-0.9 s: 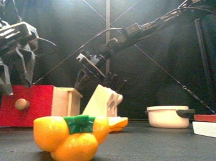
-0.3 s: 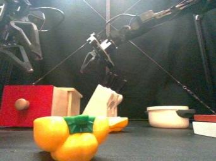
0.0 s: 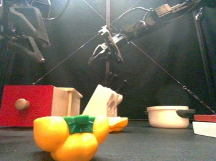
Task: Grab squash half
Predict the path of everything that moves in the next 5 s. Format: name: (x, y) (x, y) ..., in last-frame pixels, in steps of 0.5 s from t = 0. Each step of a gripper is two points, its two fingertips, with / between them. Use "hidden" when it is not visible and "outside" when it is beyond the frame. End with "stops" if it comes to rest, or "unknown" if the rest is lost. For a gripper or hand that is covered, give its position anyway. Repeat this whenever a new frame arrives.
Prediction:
yellow toy pepper half: (72, 137) (72, 137) (72, 137) (72, 137) (72, 137) (72, 137) (75, 137) (89, 135) (110, 122) (119, 118) (121, 119)
left gripper: (48, 46)/(43, 61) (59, 29)/(58, 51) (73, 23)/(76, 57) (53, 37)/(89, 76) (34, 80)/(94, 98) (20, 136)/(89, 123) (27, 160)/(89, 130) (52, 157)/(90, 130) (81, 105)/(101, 101) (82, 88)/(101, 98) (99, 93)/(105, 103)
right gripper: (89, 64)/(92, 65) (104, 62)/(106, 63) (124, 43)/(127, 45) (137, 37)/(139, 39) (139, 36)/(141, 38) (139, 36)/(141, 38) (139, 37)/(141, 39) (139, 38)/(141, 40) stops

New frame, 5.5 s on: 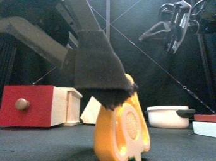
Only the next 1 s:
yellow toy pepper half: (121, 120) (126, 119) (131, 119)
left gripper: (123, 100)/(112, 108) (126, 114)/(117, 116) (130, 128)/(122, 123)

